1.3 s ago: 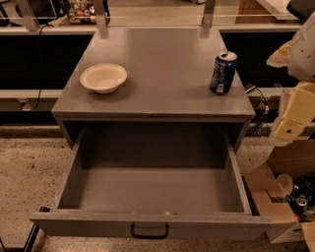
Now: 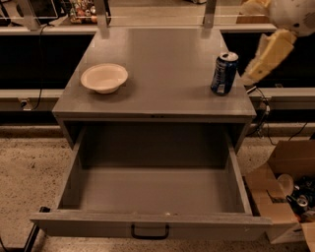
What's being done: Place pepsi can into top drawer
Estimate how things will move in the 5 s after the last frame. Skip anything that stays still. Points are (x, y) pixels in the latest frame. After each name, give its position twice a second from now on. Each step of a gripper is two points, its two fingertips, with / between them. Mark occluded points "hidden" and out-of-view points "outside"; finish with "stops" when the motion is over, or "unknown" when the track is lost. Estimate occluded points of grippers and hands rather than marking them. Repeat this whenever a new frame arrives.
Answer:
blue pepsi can: (223, 73) (223, 73) (223, 73) (223, 73) (223, 73) (223, 73) (223, 73) (222, 73) (214, 75) (209, 88) (204, 100)
robot gripper with yellow fingers: (244, 82)/(241, 9) (234, 72)/(244, 6) (227, 67)/(247, 9) (221, 66)/(247, 16) (215, 69)/(243, 27) (210, 72)/(240, 36) (209, 71)/(235, 44) (210, 68)/(222, 51) (203, 68)/(212, 55) (198, 86)/(202, 69) (193, 103)/(193, 82)

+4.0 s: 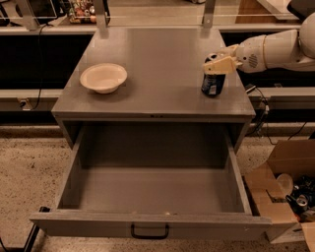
blue pepsi can: (214, 75) (209, 88) (204, 100) (196, 111) (175, 123) (155, 137) (145, 152) (145, 162) (144, 168) (144, 171) (144, 173)
robot gripper with yellow fingers: (203, 68)/(212, 55) (198, 86)/(202, 69) (193, 103)/(193, 82) (186, 116)/(183, 93) (167, 127)/(166, 104) (147, 142)/(148, 118) (135, 155)/(137, 132) (133, 165)/(137, 143) (132, 171)/(136, 150) (132, 174)/(135, 153) (131, 177)/(135, 152)

